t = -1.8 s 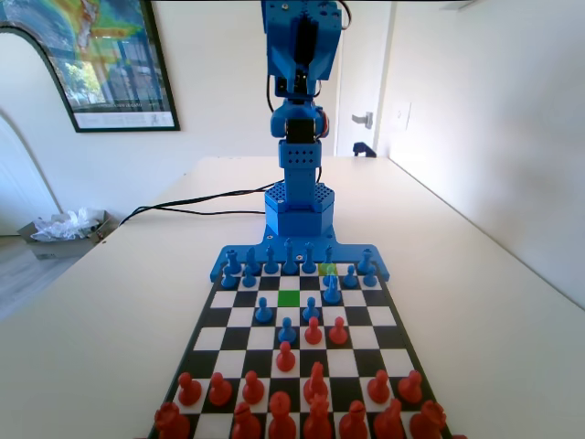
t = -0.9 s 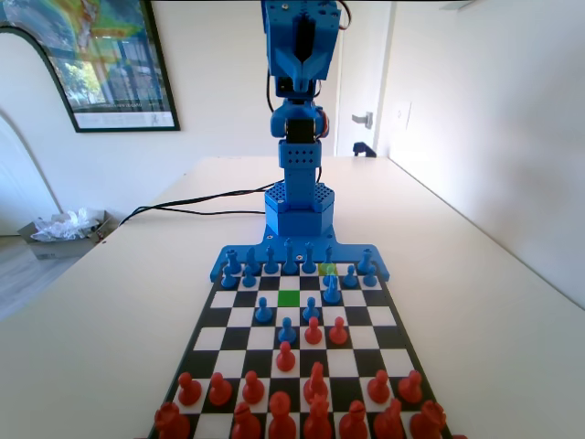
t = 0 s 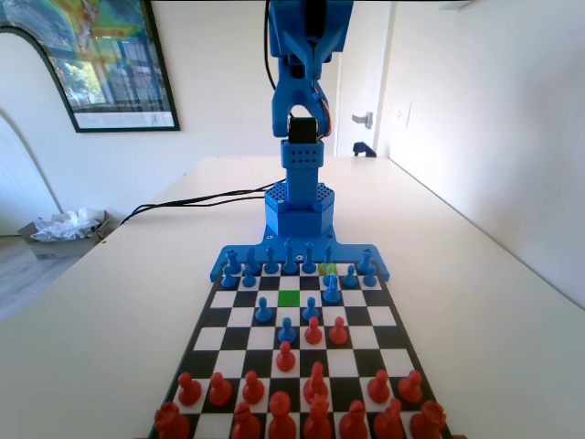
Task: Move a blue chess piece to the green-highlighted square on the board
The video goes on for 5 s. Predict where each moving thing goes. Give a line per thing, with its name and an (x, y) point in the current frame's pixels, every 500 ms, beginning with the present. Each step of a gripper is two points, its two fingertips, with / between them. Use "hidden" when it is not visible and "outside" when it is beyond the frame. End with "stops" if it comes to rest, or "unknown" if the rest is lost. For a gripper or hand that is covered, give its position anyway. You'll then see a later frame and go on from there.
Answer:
gripper: (308, 112)/(309, 112) (317, 148)/(317, 148) (309, 176)/(309, 176) (309, 226)/(309, 226) (327, 237)/(331, 234) (335, 254)/(339, 249) (338, 275)/(342, 269) (335, 270)/(338, 264) (326, 270)/(330, 265) (331, 272)/(334, 266) (332, 275)/(335, 269)

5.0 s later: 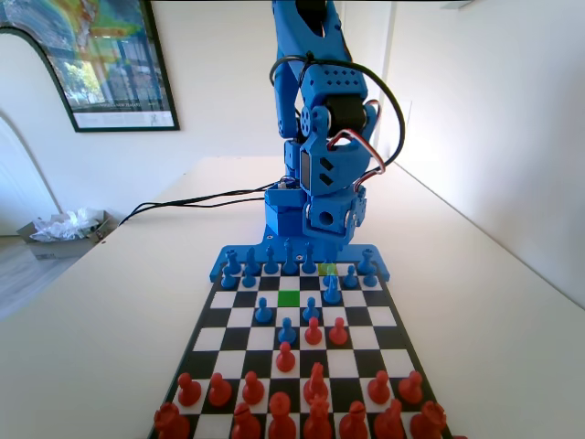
blue chess bishop: (328, 262) (328, 262) (328, 262) (330, 253) (325, 243) (300, 248) (283, 264) (281, 282) (283, 289) (286, 290) (288, 290)
gripper: (332, 275)/(335, 269) (331, 276)/(334, 270) (329, 277)/(330, 274) (331, 270)/(332, 268) (325, 256)/(327, 254) (294, 264)/(297, 262) (278, 283)/(281, 282) (277, 301)/(281, 300) (276, 308)/(280, 307) stops

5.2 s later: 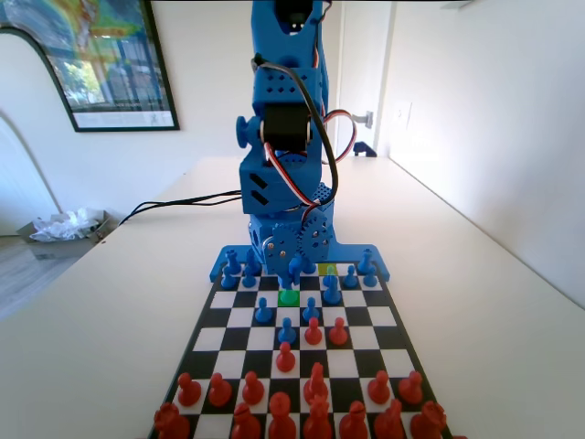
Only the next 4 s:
gripper: (283, 308)/(287, 306) (282, 301)/(296, 296) (290, 277)/(292, 277) (298, 232)/(299, 232) (314, 135)/(314, 135) (302, 103)/(303, 103) (301, 118)/(301, 118) (297, 116)/(297, 116) (295, 116)/(296, 116)

